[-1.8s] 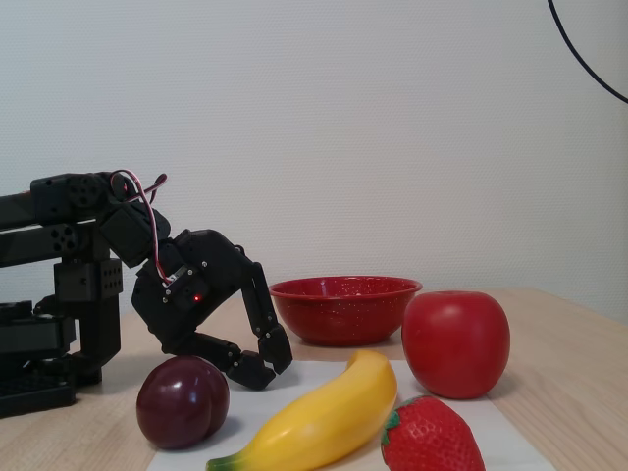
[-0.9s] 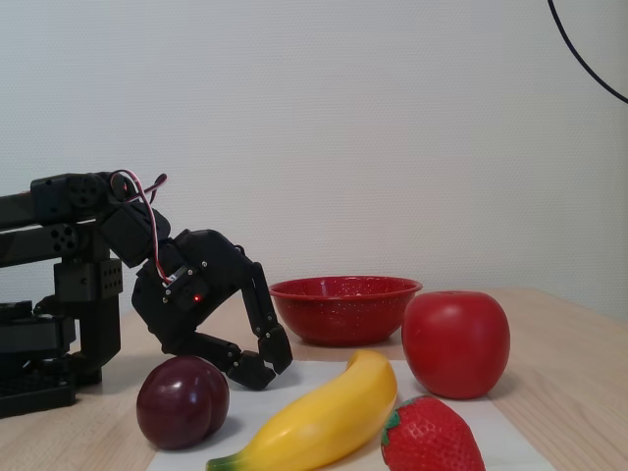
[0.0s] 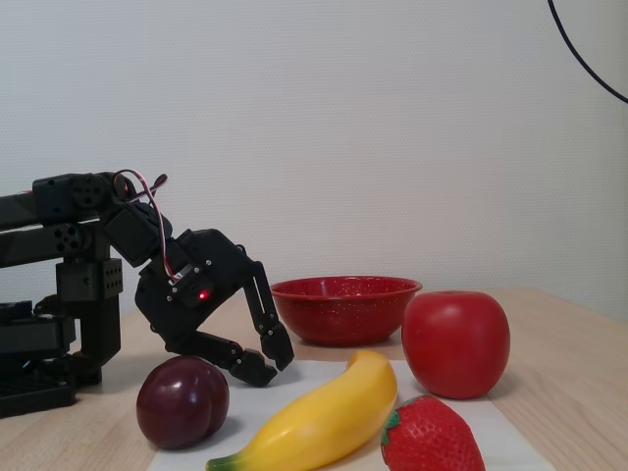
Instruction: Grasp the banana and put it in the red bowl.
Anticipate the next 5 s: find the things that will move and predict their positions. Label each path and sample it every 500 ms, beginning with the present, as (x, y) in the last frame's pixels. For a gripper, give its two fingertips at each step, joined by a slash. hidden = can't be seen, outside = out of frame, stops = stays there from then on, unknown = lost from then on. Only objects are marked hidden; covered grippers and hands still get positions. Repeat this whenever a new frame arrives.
yellow banana: (329, 417) (329, 417) (329, 417) (329, 417) (329, 417) (329, 417) (329, 417) (329, 417) (319, 418) (301, 333) (304, 179)
black robot gripper: (271, 380)/(284, 369) (236, 348)/(251, 340) (216, 301)/(233, 295) (228, 306)/(287, 301) (241, 311)/(341, 306) (263, 341)/(393, 337) (291, 391)/(424, 391) (310, 408)/(415, 411) (316, 409)/(389, 414) (295, 331)/(371, 331) (292, 201)/(365, 175)

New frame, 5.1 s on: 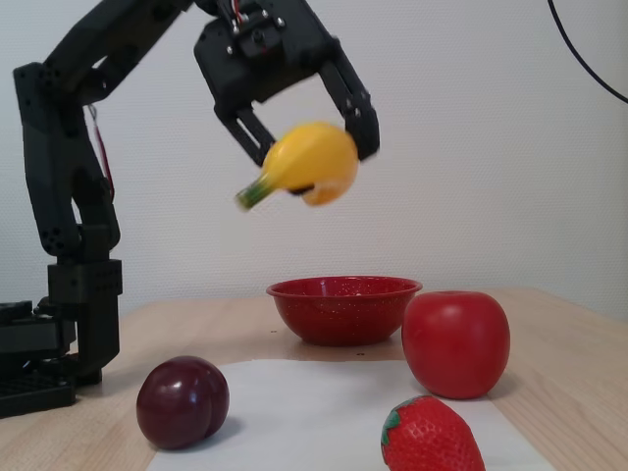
yellow banana: (309, 165) (336, 148) (310, 174) (343, 220) (377, 267) (374, 272) (374, 273) (379, 272) (386, 270) (390, 268) (385, 269)
black robot gripper: (297, 192)/(365, 159) (314, 173)/(367, 135) (292, 190)/(326, 169) (303, 235)/(340, 209) (313, 281)/(353, 250) (320, 239)/(337, 227) (320, 195)/(333, 188) (331, 209)/(343, 199) (346, 236)/(355, 222) (356, 265)/(363, 249) (333, 308)/(341, 290)

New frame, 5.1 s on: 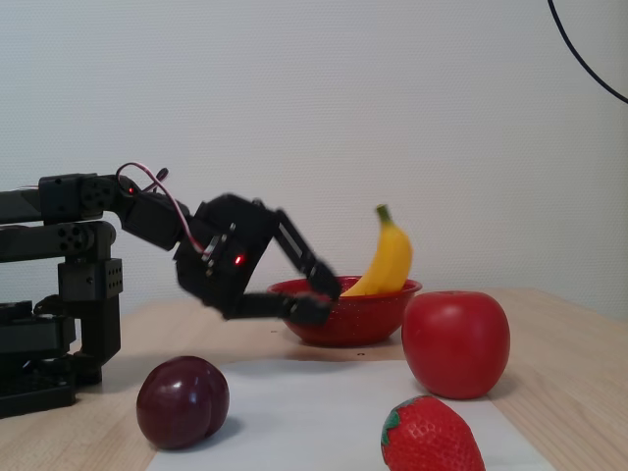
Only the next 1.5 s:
black robot gripper: (328, 316)/(337, 298) (274, 375)/(285, 365) (270, 375)/(281, 366) (268, 376)/(279, 366)

